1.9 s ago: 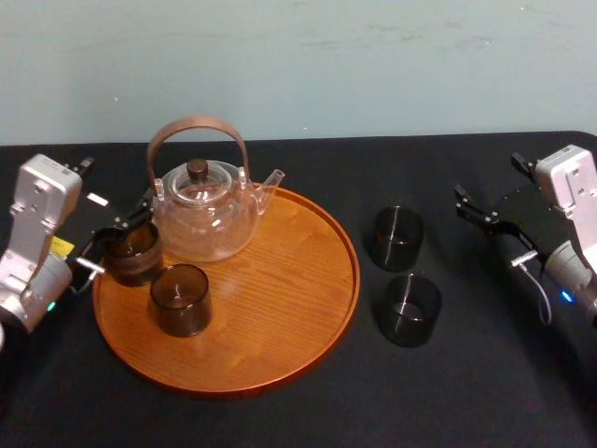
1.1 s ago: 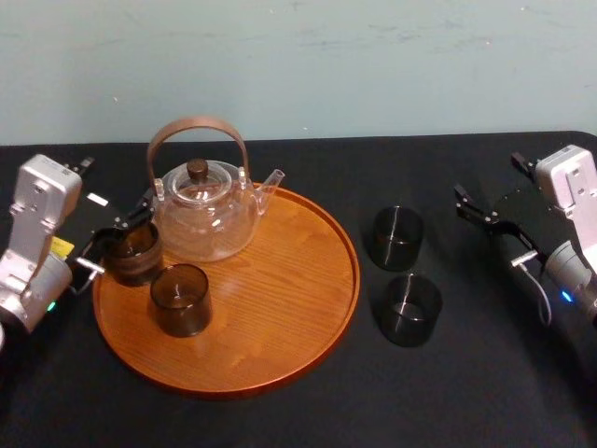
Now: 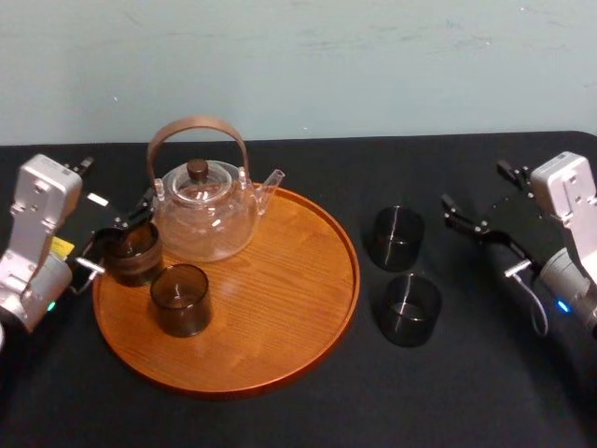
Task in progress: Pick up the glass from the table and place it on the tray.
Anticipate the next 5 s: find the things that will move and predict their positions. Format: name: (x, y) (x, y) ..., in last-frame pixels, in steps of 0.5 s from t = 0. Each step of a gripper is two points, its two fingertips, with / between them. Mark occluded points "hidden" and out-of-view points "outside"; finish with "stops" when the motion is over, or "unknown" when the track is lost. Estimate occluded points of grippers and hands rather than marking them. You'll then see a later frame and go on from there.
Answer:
robot's right gripper: (446, 191)/(498, 161) (419, 219)/(471, 183) (393, 254)/(443, 213) (401, 285)/(450, 245) (410, 302)/(458, 264) (401, 315)/(446, 276) (404, 314)/(449, 277) (403, 318)/(448, 283) (401, 310)/(445, 277) (389, 309)/(432, 276) (384, 310)/(427, 278)

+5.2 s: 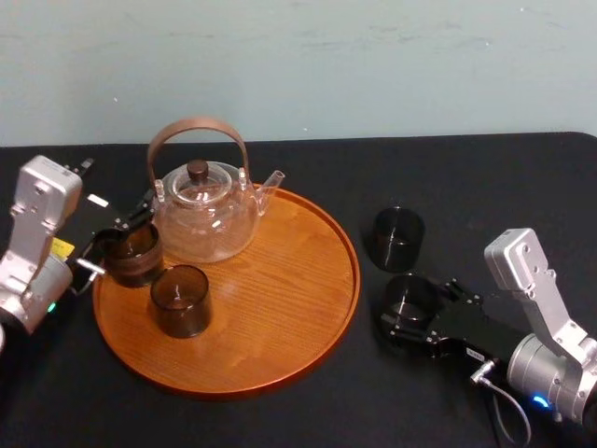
smoky glass cup: (409, 310) (409, 310) (408, 309) (406, 308) (386, 304) (332, 300) (284, 298) (265, 298) (261, 304) (260, 308) (259, 310)
robot's right gripper: (384, 311)/(426, 279) (383, 313)/(425, 281) (385, 311)/(424, 282) (385, 311)/(423, 282) (370, 305)/(407, 273) (310, 308)/(345, 268) (259, 309)/(293, 267) (241, 309)/(275, 268) (237, 316)/(271, 275) stops

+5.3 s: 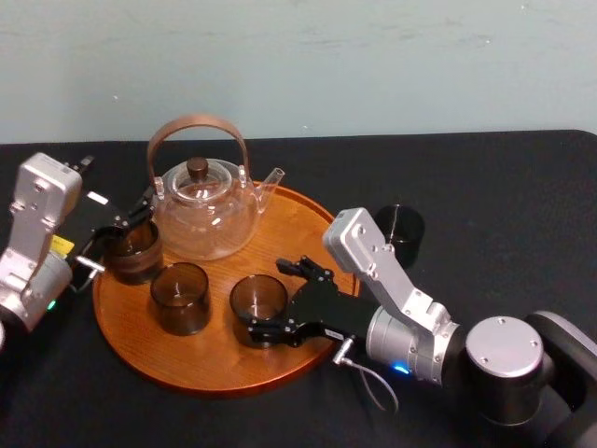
robot's right gripper: (238, 307)/(276, 262) (258, 294)/(298, 245) (332, 299)/(373, 257) (396, 275)/(441, 242) (409, 252)/(454, 226) (408, 251)/(453, 225) (407, 252)/(452, 226) (400, 242)/(444, 217) (387, 236)/(429, 212) (380, 233)/(421, 210) (377, 234)/(417, 211)

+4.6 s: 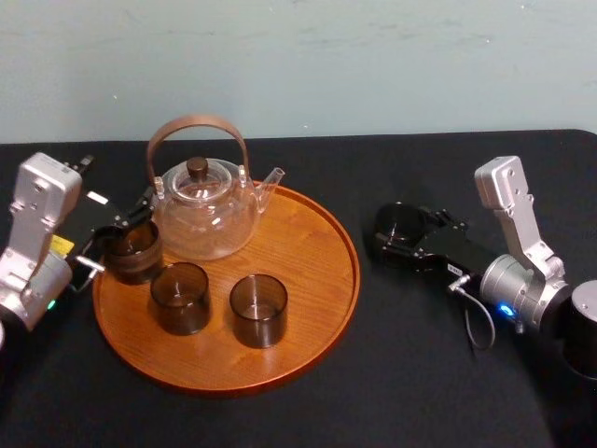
smoky glass cup: (398, 235) (398, 233) (399, 233) (399, 233) (399, 233) (391, 224) (332, 211) (300, 226) (294, 244) stops
robot's right gripper: (379, 233)/(420, 209) (376, 234)/(416, 212) (374, 235)/(414, 212) (376, 234)/(412, 213) (376, 234)/(412, 213) (366, 224)/(403, 203) (307, 215)/(341, 188) (273, 233)/(304, 204) (270, 247)/(301, 218) stops

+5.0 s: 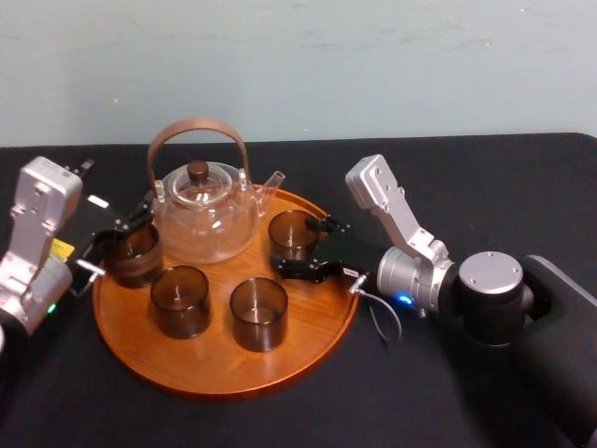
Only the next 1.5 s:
robot's right gripper: (270, 249)/(304, 216) (269, 234)/(304, 200) (287, 219)/(325, 186) (361, 208)/(403, 182)

